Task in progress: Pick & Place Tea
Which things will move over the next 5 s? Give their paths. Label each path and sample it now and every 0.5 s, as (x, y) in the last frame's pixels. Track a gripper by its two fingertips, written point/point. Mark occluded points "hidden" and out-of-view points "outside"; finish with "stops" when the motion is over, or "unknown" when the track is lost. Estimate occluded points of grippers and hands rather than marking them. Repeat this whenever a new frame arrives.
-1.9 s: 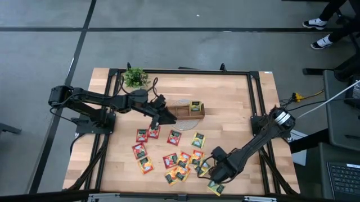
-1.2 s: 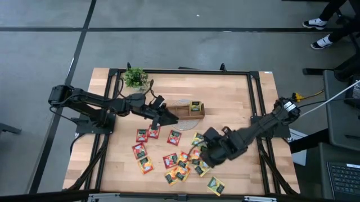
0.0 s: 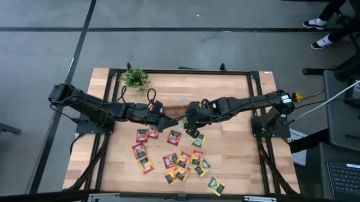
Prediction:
yellow-green tea bag: (184, 123) (184, 123) (184, 123) (184, 123) (184, 123) (186, 113) (186, 99) (175, 86) (163, 80) (160, 79) (158, 78)
robot's left gripper: (177, 121)/(178, 123) (179, 117)/(180, 119) (180, 119)/(182, 121) (187, 123)/(188, 125) (186, 125)/(186, 125) (186, 121)/(186, 121) (184, 97)/(184, 97) (174, 89)/(174, 89) (163, 82)/(163, 82) (161, 81)/(161, 81) (159, 81)/(159, 81)
robot's right gripper: (190, 120)/(191, 120) (190, 120)/(191, 120) (190, 120)/(190, 120) (190, 121)/(190, 121) (190, 121)/(190, 120) (192, 120)/(195, 115) (193, 105)/(198, 98) (185, 97)/(190, 89) (180, 94)/(184, 83) (173, 91)/(176, 80) (169, 88)/(171, 77)

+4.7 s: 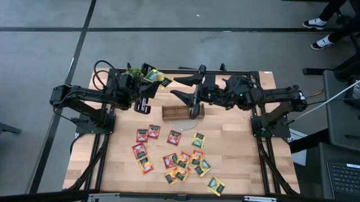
yellow-green tea bag: (158, 79) (159, 78) (159, 78) (159, 80) (160, 81) (170, 85) (173, 89) (173, 90) stops
robot's left gripper: (159, 81)/(159, 81) (159, 81)/(159, 81) (160, 81)/(160, 81) (160, 80)/(160, 81) (155, 76)/(153, 88) (158, 75)/(157, 88) (168, 84)/(170, 94) (168, 83)/(170, 93) (169, 89)/(170, 93) (168, 87)/(169, 90) (162, 81)/(163, 83)
robot's right gripper: (171, 90)/(173, 79) (169, 86)/(171, 76) (166, 85)/(168, 76) (167, 80)/(167, 80) (168, 82)/(168, 82) (174, 86)/(174, 86) (179, 90)/(179, 90) (179, 91)/(179, 91) stops

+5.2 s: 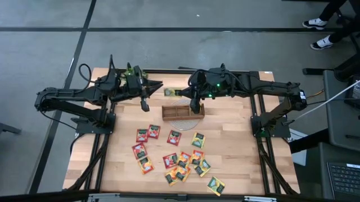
yellow-green tea bag: (173, 92) (193, 102) (197, 105) (196, 107) (196, 106) (197, 105) (196, 105) (195, 106) (195, 107) stops
robot's right gripper: (179, 93)/(179, 93) (197, 101)/(197, 101) (203, 102)/(203, 102) (204, 106)/(204, 106) (204, 105)/(204, 105) (203, 100)/(203, 100) (203, 102)/(203, 102) (201, 102)/(201, 102) (200, 102)/(200, 102) (200, 102)/(200, 100) (199, 103)/(199, 99)

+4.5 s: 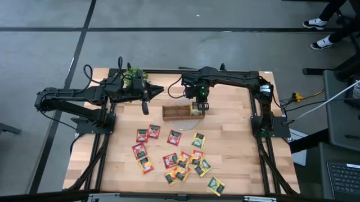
robot's right gripper: (200, 102)/(200, 99) (198, 104)/(198, 100) (193, 119)/(193, 116) (194, 128)/(195, 123) (197, 135)/(204, 129) (200, 139)/(208, 135) (201, 137)/(208, 133) (205, 136)/(208, 134) (205, 134)/(205, 134) (204, 132)/(204, 132) (205, 120)/(205, 120)

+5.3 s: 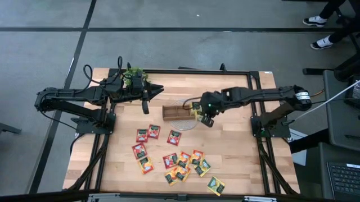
robot's right gripper: (204, 113)/(204, 113) (204, 108)/(204, 108) (201, 106)/(201, 106) (200, 104)/(200, 104) (198, 106)/(198, 106) (198, 105)/(198, 105) (197, 106)/(197, 106) (197, 105)/(197, 105) (197, 106)/(197, 103) (196, 117)/(197, 113) (197, 138)/(200, 132)

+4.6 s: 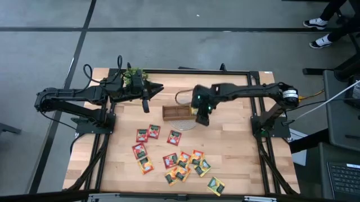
robot's right gripper: (196, 122)/(197, 117) (198, 142)/(201, 136) (202, 158)/(207, 153) (209, 169)/(213, 163) (218, 189)/(219, 181) (217, 191)/(217, 180) (216, 187)/(217, 177) (214, 180)/(215, 179) (218, 174)/(218, 174) (219, 166)/(219, 166) (218, 172)/(219, 166)

